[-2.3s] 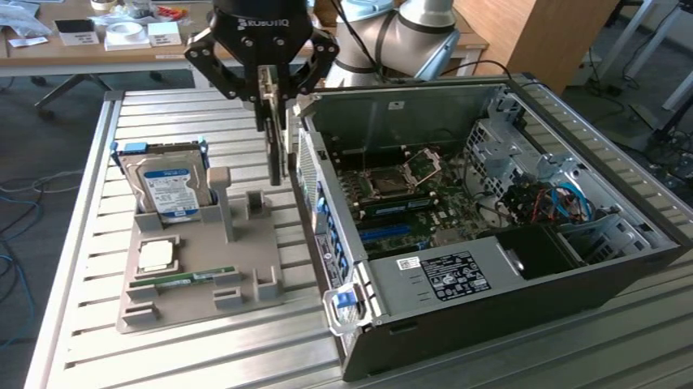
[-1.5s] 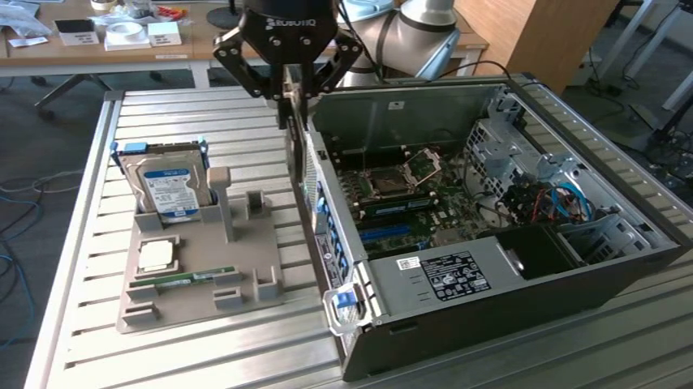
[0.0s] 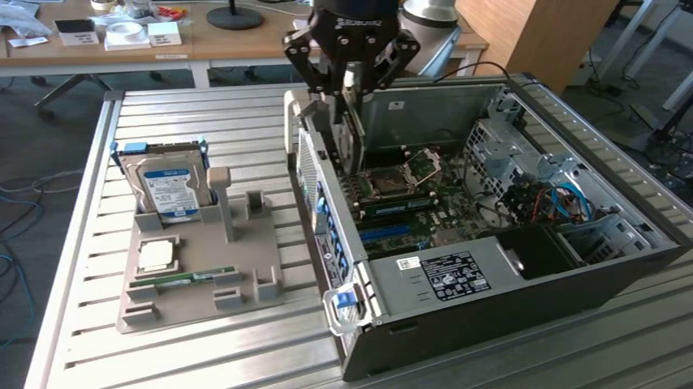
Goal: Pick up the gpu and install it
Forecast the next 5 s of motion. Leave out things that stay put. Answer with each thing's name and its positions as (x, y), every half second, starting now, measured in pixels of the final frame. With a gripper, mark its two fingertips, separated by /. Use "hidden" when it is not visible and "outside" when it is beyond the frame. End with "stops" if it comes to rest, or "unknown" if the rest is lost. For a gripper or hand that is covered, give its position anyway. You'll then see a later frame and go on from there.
graphics card: (349, 122) (366, 121) (383, 119) (401, 118) (416, 116) (432, 114) (446, 112) (460, 110) (472, 107) (484, 104) (495, 102)
gripper: (351, 119)/(336, 121) (369, 117)/(355, 119) (387, 116)/(373, 117) (405, 114)/(391, 115) (422, 112)/(408, 113) (438, 110)/(425, 111) (454, 108)/(441, 109) (469, 106)/(457, 107) (483, 105)/(472, 106) (496, 104)/(484, 105) (508, 102)/(496, 103)

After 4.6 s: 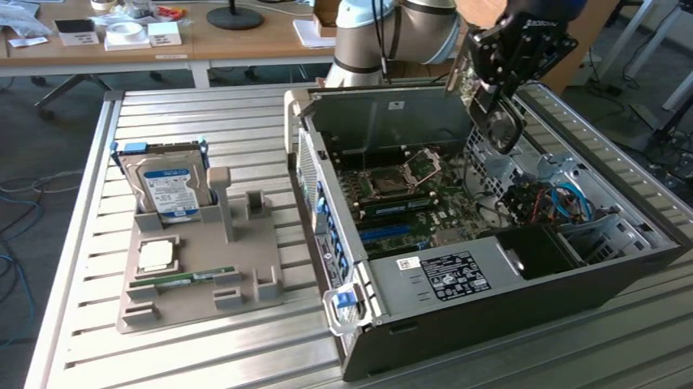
graphics card: (486, 104) (497, 102) (507, 100) (512, 100) stops
gripper: (498, 103)/(487, 104) (510, 102)/(499, 103) (521, 101)/(510, 102) (526, 100)/(515, 101) stops

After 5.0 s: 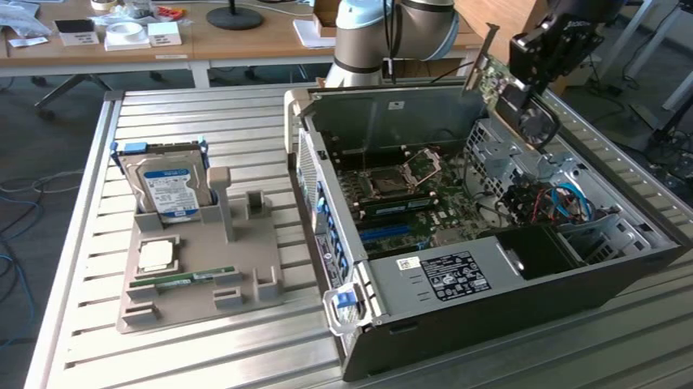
graphics card: (515, 98) (513, 98) (511, 99) (509, 99) (507, 100) (505, 100) (503, 101) (501, 102) stops

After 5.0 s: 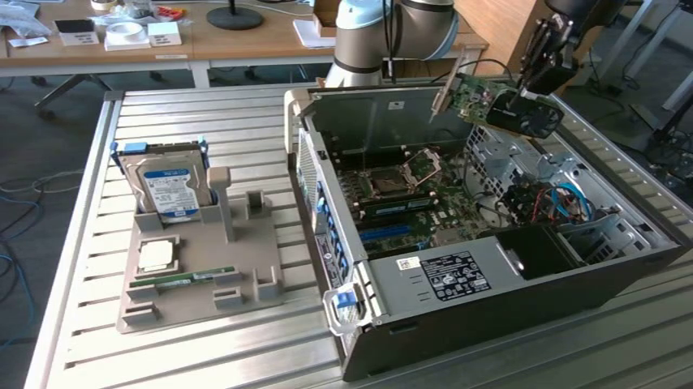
graphics card: (497, 105) (496, 106) (495, 107) (494, 107) (494, 108) (495, 109) (496, 111) (498, 113) (494, 116) (490, 118) (485, 121)
gripper: (516, 101)/(517, 108) (514, 102)/(517, 109) (513, 102)/(517, 110) (513, 103)/(518, 111) (512, 103)/(518, 111) (513, 104)/(519, 112) (514, 106)/(520, 114) (514, 108)/(521, 116) (514, 110)/(521, 118) (508, 112)/(515, 120) (501, 115)/(508, 123)

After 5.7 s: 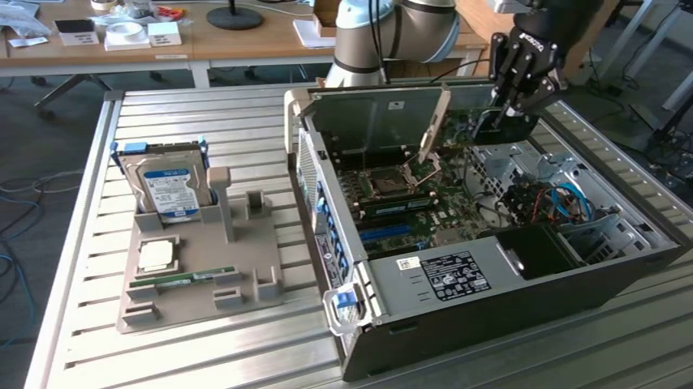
graphics card: (479, 124) (473, 127) (467, 130) (460, 134) (455, 137) (450, 139) (445, 142) (442, 146) (440, 150) (437, 154) (434, 158)
gripper: (495, 117)/(501, 125) (491, 119)/(497, 127) (483, 122)/(489, 130) (475, 125)/(481, 133) (468, 127)/(474, 135) (461, 130)/(467, 138) (459, 131)/(465, 140) (458, 134)/(464, 142) (455, 138)/(461, 147) (452, 143)/(458, 151) (449, 147)/(454, 155)

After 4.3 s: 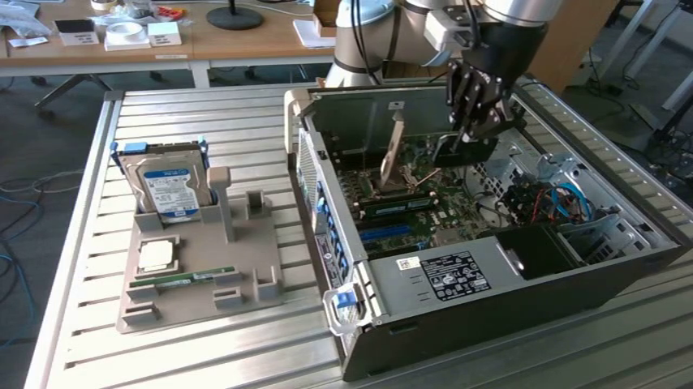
graphics card: (439, 152) (435, 156) (433, 161) (430, 166) (428, 170) (426, 174) (424, 178) (422, 182) (420, 184) stops
gripper: (454, 141)/(459, 149) (450, 145)/(456, 153) (448, 150)/(453, 158) (445, 155)/(450, 163) (444, 157)/(449, 165) (441, 160)/(447, 168) (439, 165)/(444, 173) (436, 169)/(441, 178) (435, 170)/(440, 179) (432, 172)/(437, 181) (430, 177)/(435, 185)

